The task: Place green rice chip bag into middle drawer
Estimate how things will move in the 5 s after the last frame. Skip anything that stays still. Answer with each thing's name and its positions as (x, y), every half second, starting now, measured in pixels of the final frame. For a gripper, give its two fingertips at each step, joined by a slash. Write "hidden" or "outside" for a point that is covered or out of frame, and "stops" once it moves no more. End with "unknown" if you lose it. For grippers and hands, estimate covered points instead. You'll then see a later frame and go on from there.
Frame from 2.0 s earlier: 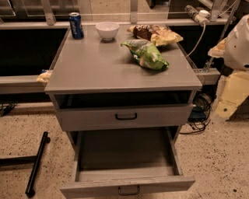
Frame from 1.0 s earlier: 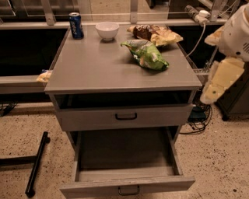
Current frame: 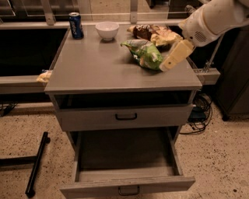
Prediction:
green rice chip bag: (146, 54) (146, 54) (146, 54) (146, 55) (146, 55) (148, 57) (155, 61) (161, 67) (165, 76) (166, 79) (163, 94)
robot gripper: (162, 69)/(164, 62) (147, 63)/(149, 56) (139, 60)/(141, 54) (138, 62)/(141, 54) (139, 66)/(144, 56) (143, 67)/(147, 58) (150, 71)/(154, 63) (160, 76)/(164, 65) (171, 87)/(174, 70) (173, 90)/(176, 72) (172, 107)/(172, 87)

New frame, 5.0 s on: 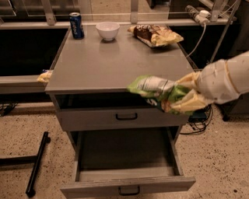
green rice chip bag: (163, 94) (156, 122) (151, 144) (152, 148) (153, 152) (150, 156) (151, 155) (148, 153) (142, 152) (137, 151) (135, 151)
robot gripper: (172, 107)/(172, 87) (167, 135)/(166, 115) (163, 156)/(160, 137) (163, 160)/(160, 142) (162, 164)/(160, 147) (159, 167)/(156, 151) (160, 166)/(157, 151) (156, 164)/(154, 149) (151, 163)/(148, 148) (146, 162)/(143, 148) (144, 161)/(142, 147)

